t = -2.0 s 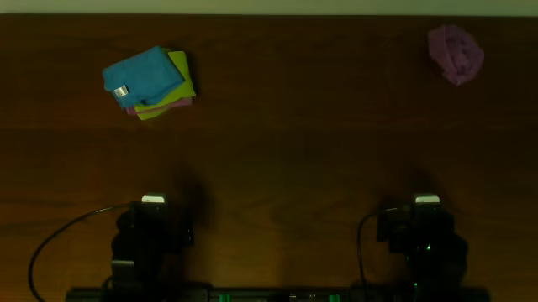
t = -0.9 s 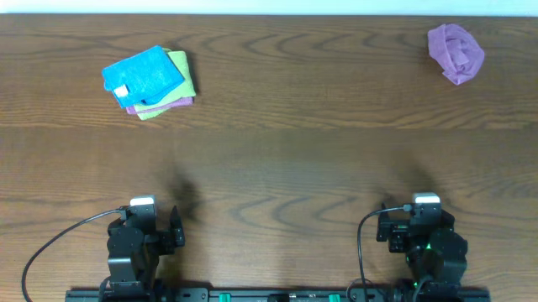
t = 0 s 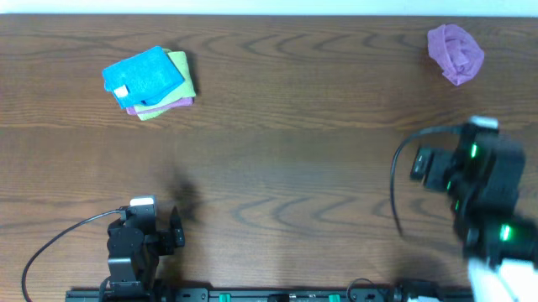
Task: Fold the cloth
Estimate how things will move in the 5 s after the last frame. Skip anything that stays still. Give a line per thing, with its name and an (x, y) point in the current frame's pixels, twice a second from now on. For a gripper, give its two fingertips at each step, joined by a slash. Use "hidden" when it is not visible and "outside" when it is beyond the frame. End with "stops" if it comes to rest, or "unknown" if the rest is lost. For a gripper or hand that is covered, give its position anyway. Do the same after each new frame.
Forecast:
purple cloth: (456, 55) (456, 55) (456, 55) (456, 55) (458, 54) (456, 55) (423, 76) (390, 97) (351, 81) (315, 98) (301, 104)
robot's right gripper: (424, 143)/(476, 153) (456, 70)/(506, 82) (447, 56)/(489, 68) (446, 34)/(485, 44) (459, 49)/(476, 55) (465, 53)/(465, 53) (459, 46)/(459, 46) (389, 81)/(389, 81) (360, 55)/(360, 55) (259, 116)/(285, 97) (284, 99)/(319, 84)

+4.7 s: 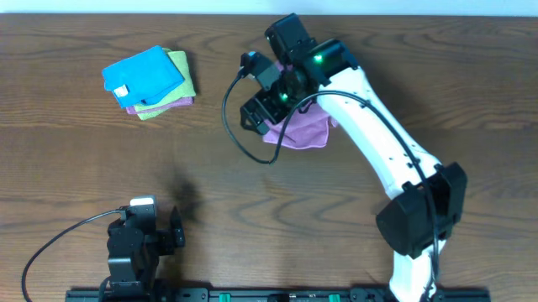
purple cloth: (301, 104) (301, 104) (301, 104) (301, 104) (301, 104) (301, 104) (301, 104) (301, 104) (309, 105) (322, 105) (343, 100)
robot's left gripper: (133, 213)/(175, 210) (133, 213)/(175, 209) (150, 206)/(187, 199) (180, 190)/(205, 187) (183, 189)/(206, 182) (185, 177)/(210, 166) (186, 172)/(211, 161) (185, 171)/(211, 161) (187, 171)/(211, 161) (193, 176)/(214, 161) (199, 179)/(218, 163)
robot's right gripper: (245, 123)/(273, 98) (317, 90)/(354, 85) (322, 125)/(349, 126) (334, 114)/(360, 118) (345, 110)/(367, 116) (351, 107)/(372, 114) (350, 107)/(368, 113) (343, 104)/(360, 110) (345, 110)/(345, 110) (393, 91)/(393, 91) (418, 53)/(418, 53)

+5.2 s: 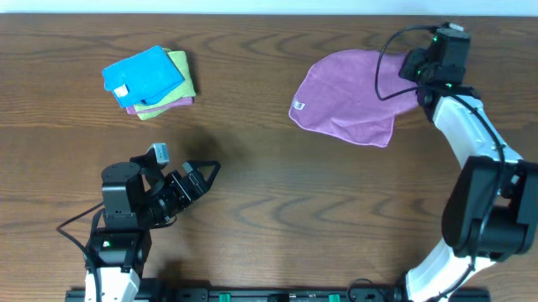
robot's left gripper: (199, 179)/(219, 163) (200, 177)/(218, 157) (219, 135)/(241, 114) (236, 110)/(260, 92) (270, 114)/(295, 100) (283, 117)/(308, 104) (285, 117)/(309, 102) (293, 116)/(316, 105) (301, 116)/(302, 115) stops
robot's right gripper: (409, 55)/(430, 63) (400, 93)/(431, 109) (393, 146)/(413, 167) (389, 138)/(403, 158) (386, 135)/(399, 155) (385, 135)/(397, 154) (384, 134)/(397, 154) (383, 134)/(394, 154) (383, 143)/(396, 162) (378, 139)/(390, 155) (377, 134)/(385, 146)

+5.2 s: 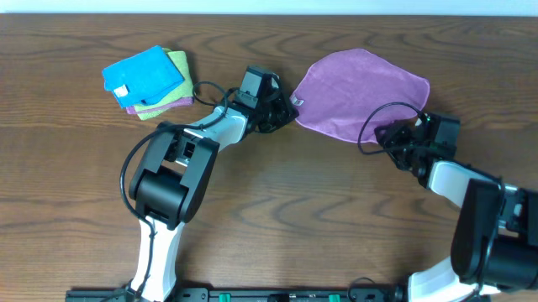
purple cloth: (360, 96) (360, 96) (350, 101) (344, 122) (345, 137) (350, 139) (356, 134) (362, 130) (362, 123) (361, 121) (365, 116)
robot's left gripper: (297, 113)/(298, 113) (298, 114)/(299, 113) (279, 111)/(280, 110) (277, 147)/(278, 147) (278, 175)/(279, 174) (292, 176)/(292, 176) (308, 162)/(309, 162) (319, 134)/(320, 133) (313, 109)/(313, 109) (311, 97)/(312, 97) (310, 94)/(310, 93)
robot's right gripper: (377, 131)/(385, 142) (379, 134)/(379, 134) (369, 153)/(369, 153) (371, 179)/(371, 179) (386, 186)/(386, 186) (400, 191)/(400, 191) (413, 173)/(413, 173) (426, 152)/(426, 152) (425, 138)/(425, 138) (424, 128)/(424, 128) (425, 109)/(425, 109)

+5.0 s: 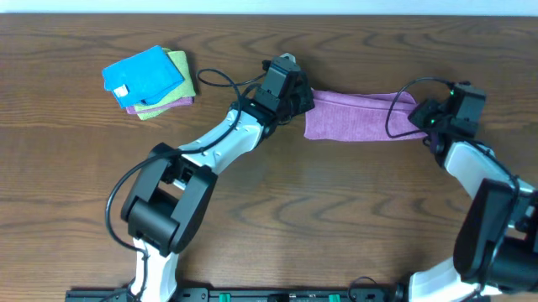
robot's left gripper: (310, 94)/(310, 93) (308, 94)/(308, 94) (307, 94)/(307, 94) (305, 98)/(308, 97) (294, 100)/(315, 93) (297, 80)/(309, 75) (327, 87)/(327, 87) (336, 107)/(337, 106) (328, 116)/(329, 116) (318, 120)/(319, 120) (315, 122)/(316, 122)
robot's right gripper: (424, 108)/(424, 108) (422, 98)/(422, 98) (419, 92)/(419, 92) (417, 93)/(418, 93) (408, 90)/(427, 101) (415, 93)/(448, 115) (426, 109)/(456, 137) (423, 111)/(451, 139) (414, 119)/(441, 147) (408, 119)/(432, 147) (406, 121)/(427, 148)

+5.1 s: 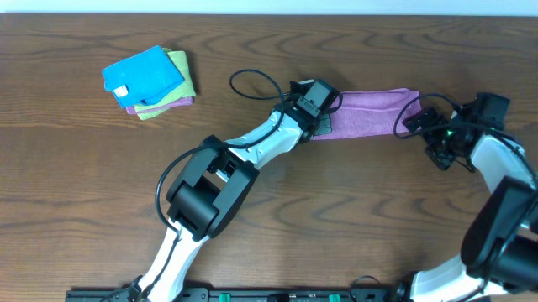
purple cloth: (366, 114) (365, 115) (364, 115) (362, 116) (356, 115) (360, 113) (351, 116) (338, 118) (325, 118) (319, 118) (317, 117)
robot's left gripper: (315, 122)/(316, 122) (314, 123)/(315, 123) (314, 123)/(315, 123) (314, 123)/(315, 123) (313, 125)/(314, 124) (311, 126)/(312, 126) (311, 127)/(312, 127) (308, 126)/(309, 126) (298, 119)/(299, 118) (294, 108)/(294, 108) (275, 96)/(276, 96)
robot's right gripper: (405, 121)/(425, 148) (407, 113)/(424, 138) (399, 98)/(413, 120) (403, 114)/(403, 114) (387, 112)/(387, 112) (400, 102)/(400, 102) (390, 100)/(390, 100) (365, 101)/(365, 101) (352, 105)/(352, 105) (342, 107)/(342, 107) (332, 103)/(332, 103)

